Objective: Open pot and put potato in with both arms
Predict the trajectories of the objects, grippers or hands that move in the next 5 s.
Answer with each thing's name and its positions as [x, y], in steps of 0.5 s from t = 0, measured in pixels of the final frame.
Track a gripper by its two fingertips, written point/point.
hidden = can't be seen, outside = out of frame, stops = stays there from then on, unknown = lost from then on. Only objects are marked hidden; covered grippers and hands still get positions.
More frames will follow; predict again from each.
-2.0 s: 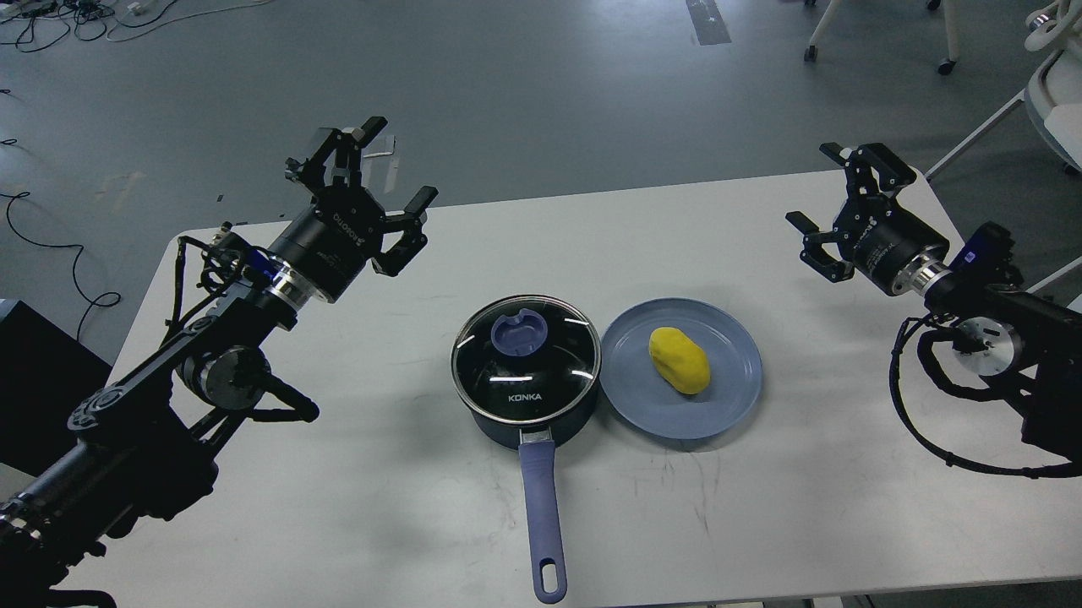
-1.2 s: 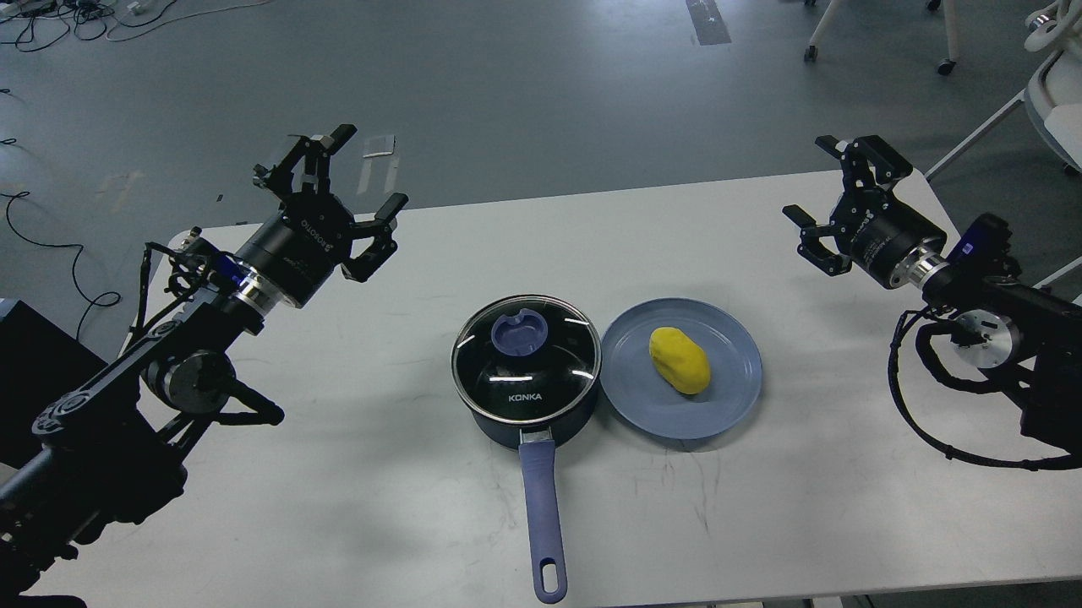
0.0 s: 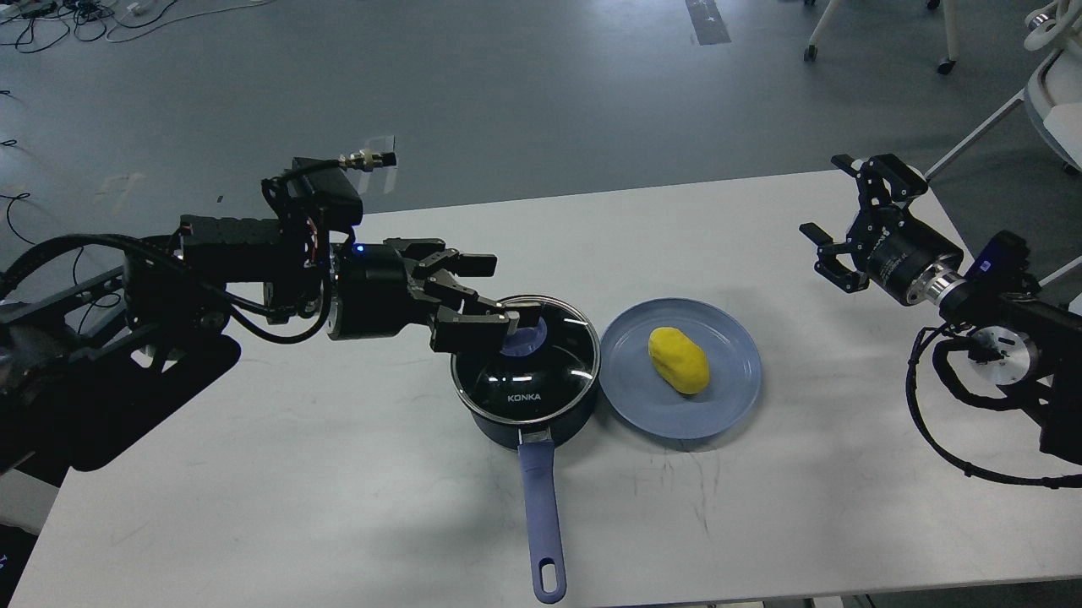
glass pot lid with blue knob: [526, 358] [526, 358] [526, 358] [527, 359] [510, 348] [382, 292] [263, 404] [282, 409] [297, 411] stops
robot's left gripper: [544, 327]/[505, 281] [552, 353]/[514, 305] [547, 365]/[510, 318] [558, 362]/[532, 327] [553, 348]/[533, 322] [389, 284]/[365, 258] [283, 392]/[255, 374] [305, 393]/[276, 377] [319, 411]/[272, 386] [301, 362]/[251, 348] [251, 50]/[274, 121]
robot's right gripper: [832, 160]/[800, 223] [833, 162]/[801, 225] [832, 162]/[801, 225] [832, 163]/[800, 226] [832, 163]/[800, 226] [841, 160]/[808, 223] [842, 166]/[810, 229] [842, 166]/[810, 229] [843, 172]/[811, 234] [855, 167]/[823, 230] [818, 141]/[817, 204]

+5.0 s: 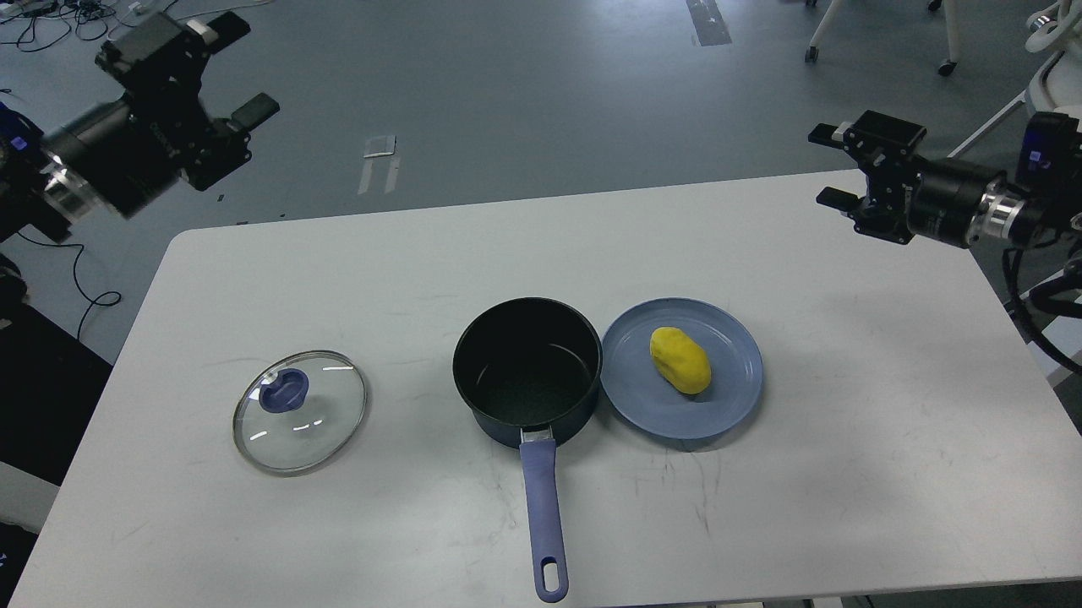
yellow potato: [680, 360] [680, 360] [680, 360] [680, 360] [679, 350] [676, 321] [672, 292] [599, 292] [547, 315] [549, 337] [551, 348]
robot's left gripper: [247, 39]/[274, 113] outside/[295, 73] outside/[311, 63] outside/[320, 63] outside/[312, 54] stops
robot's right gripper: [815, 139]/[816, 202] [685, 207]/[734, 213] [676, 334]/[723, 305] [676, 374]/[720, 341] [667, 383]/[709, 350] [675, 385]/[698, 367] [693, 349]/[706, 339] [602, 312]/[617, 299] [543, 342]/[562, 327] [541, 365]/[574, 341] [534, 358]/[573, 331]

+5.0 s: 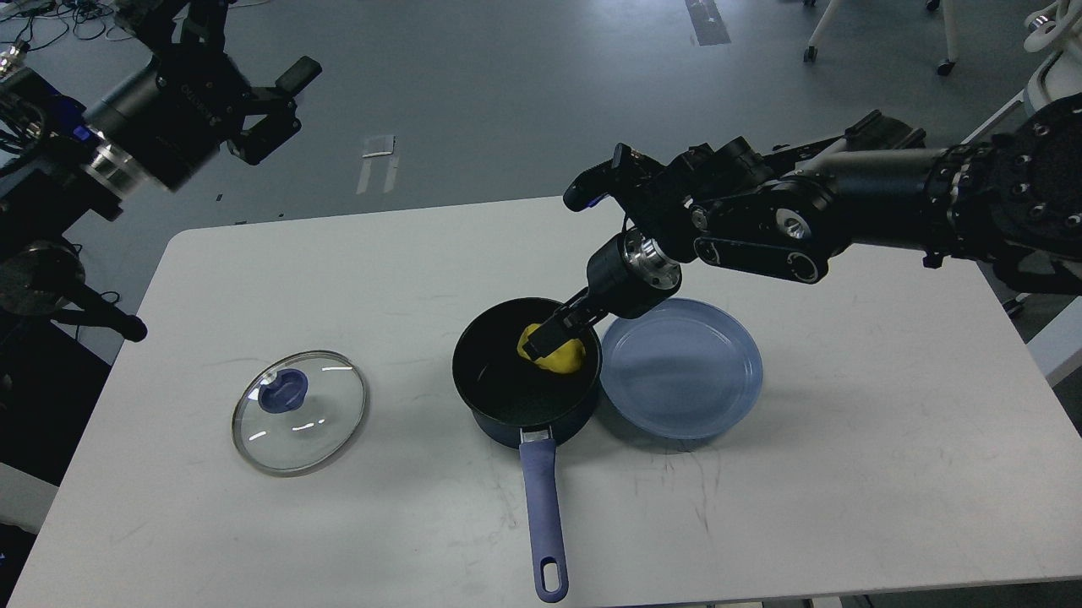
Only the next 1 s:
robot's left gripper: outside/[313, 54] outside/[321, 77] [299, 68]/[349, 142]
robot's right gripper: [532, 357]/[572, 329] [580, 158]/[624, 184] [786, 111]/[759, 179]

